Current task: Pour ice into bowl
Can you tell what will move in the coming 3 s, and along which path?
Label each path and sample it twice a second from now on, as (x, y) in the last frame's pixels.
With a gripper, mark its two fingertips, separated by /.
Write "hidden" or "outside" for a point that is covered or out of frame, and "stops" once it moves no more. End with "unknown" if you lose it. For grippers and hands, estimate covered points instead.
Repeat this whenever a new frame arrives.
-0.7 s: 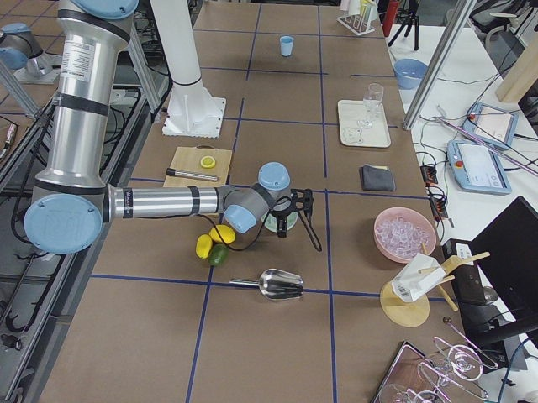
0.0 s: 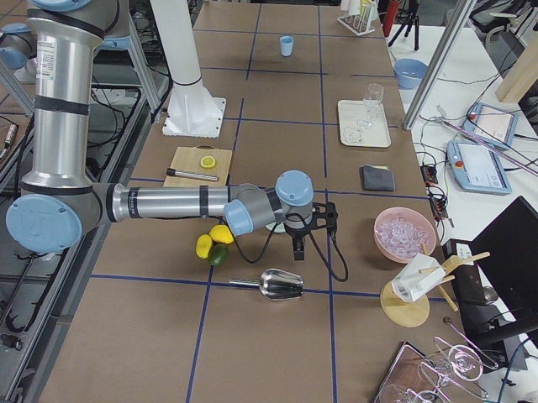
robot's right gripper: (299, 228)/(300, 255) (306, 234)/(309, 263) (301, 234)/(304, 263) (300, 233)/(303, 261) (299, 229)/(303, 255) (301, 224)/(306, 250) (302, 223)/(307, 250)

